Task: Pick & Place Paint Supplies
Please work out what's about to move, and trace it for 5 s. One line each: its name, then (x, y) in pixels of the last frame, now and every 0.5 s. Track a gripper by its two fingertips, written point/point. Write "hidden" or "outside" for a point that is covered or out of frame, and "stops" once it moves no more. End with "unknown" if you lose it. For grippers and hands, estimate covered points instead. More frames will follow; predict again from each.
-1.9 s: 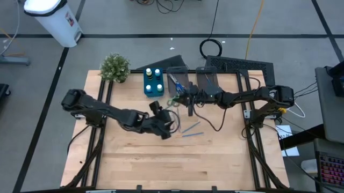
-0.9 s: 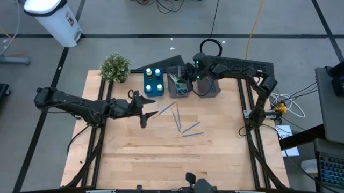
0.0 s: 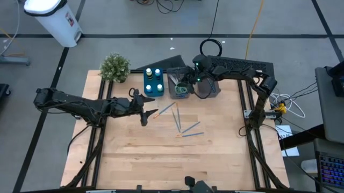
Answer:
robot's right gripper: (178, 86)/(178, 85) (178, 90)/(178, 85) (176, 90)/(177, 83) (179, 89)/(180, 85) (180, 87)/(180, 85) (181, 87)/(181, 85) (180, 90)/(180, 88) (179, 93)/(180, 85) (183, 92)/(184, 82) (185, 92)/(187, 82) (181, 90)/(183, 80)

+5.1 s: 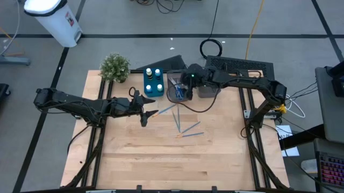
robot's right gripper: (180, 89)/(182, 79) (173, 82)/(177, 72) (186, 87)/(189, 78) (195, 101)/(194, 91) (192, 96)/(191, 91) (193, 92)/(193, 91) (190, 90)/(190, 90) (185, 93)/(185, 92) (184, 96)/(185, 91) (182, 99)/(183, 92) (180, 101)/(181, 96)

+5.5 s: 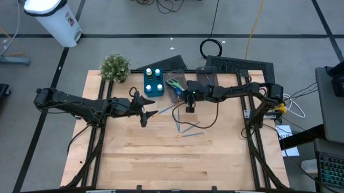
blue paintbrush: (165, 110) (165, 110) (165, 110) (165, 110) (165, 110) (165, 110) (165, 110) (166, 114) (166, 117) stops
blue paintbrush: (178, 116) (178, 116) (178, 116) (178, 116) (178, 116) (178, 116) (178, 116) (186, 120) (191, 122) stops
blue paintbrush: (176, 121) (176, 121) (176, 121) (176, 121) (176, 121) (176, 121) (176, 121) (176, 133) (177, 140) stops
blue paintbrush: (191, 135) (191, 135) (191, 135) (191, 135) (191, 135) (191, 135) (191, 135) (193, 137) (196, 139) (200, 142) (202, 142)
robot's left gripper: (156, 102)/(158, 111) (156, 102)/(158, 111) (156, 102)/(159, 111) (156, 102)/(159, 111) (157, 113)/(161, 121) (154, 112)/(158, 120) (154, 114)/(157, 120) (155, 121)/(156, 121) (157, 119)/(157, 119) (163, 113)/(163, 113) (159, 127)/(160, 130)
robot's right gripper: (180, 98)/(180, 96) (180, 96)/(180, 96) (178, 94)/(179, 94) (175, 96)/(176, 93) (177, 106)/(177, 101) (182, 113)/(182, 108) (182, 113)/(182, 109) (185, 113)/(185, 109) (197, 103)/(197, 101) (202, 96)/(204, 93) (202, 97)/(204, 92)

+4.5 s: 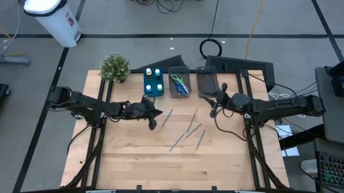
blue paintbrush: (166, 120) (167, 120) (167, 120) (167, 119) (168, 118) (168, 118) (168, 118) (167, 121) (170, 121) (169, 110) (176, 106)
robot's left gripper: (163, 113)/(163, 113) (159, 127)/(160, 130) (159, 131)/(161, 134) (155, 129)/(156, 131) (155, 129)/(155, 130) (155, 126)/(158, 131) (160, 124)/(163, 129) (158, 127)/(159, 129) (157, 127)/(157, 127) (156, 115)/(156, 115) (169, 110)/(169, 110)
robot's right gripper: (202, 96)/(204, 93) (202, 97)/(204, 92) (202, 96)/(204, 92) (202, 96)/(204, 92) (202, 96)/(204, 92) (202, 96)/(204, 92) (202, 96)/(204, 92) (202, 96)/(204, 92) (202, 96)/(204, 92) (202, 96)/(204, 92) (192, 101)/(194, 94)

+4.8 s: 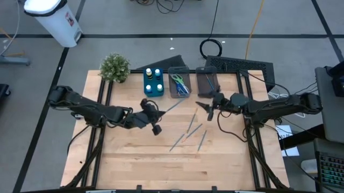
blue paintbrush: (173, 107) (180, 104) (181, 104) (185, 97) (195, 87) (208, 80) (208, 82) stops
robot's left gripper: (165, 112)/(165, 112) (171, 111)/(171, 111) (172, 110)/(172, 110) (171, 109)/(172, 110) (169, 107)/(173, 116) (168, 104)/(173, 114) stops
robot's right gripper: (196, 101)/(198, 94) (188, 102)/(189, 95) (182, 104)/(182, 100) (182, 103)/(182, 103) (192, 83)/(192, 83) (210, 77)/(210, 77) (210, 81)/(211, 81) (209, 82)/(212, 80) (199, 83)/(202, 78) (190, 113)/(190, 107) (192, 117)/(192, 113)

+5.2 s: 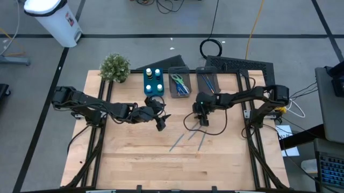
blue paintbrush: (193, 121) (198, 123) (198, 123) (197, 122) (196, 118) (198, 118) (201, 103) (206, 83) (207, 80) (206, 83) (204, 85)
robot's right gripper: (194, 118)/(194, 114) (200, 117)/(200, 112) (206, 118)/(205, 115) (210, 121)/(210, 119) (211, 120)/(211, 120) (207, 118)/(207, 118) (205, 107)/(205, 107) (211, 87)/(211, 87) (214, 86)/(214, 85) (212, 86)/(214, 84) (201, 91)/(203, 87)

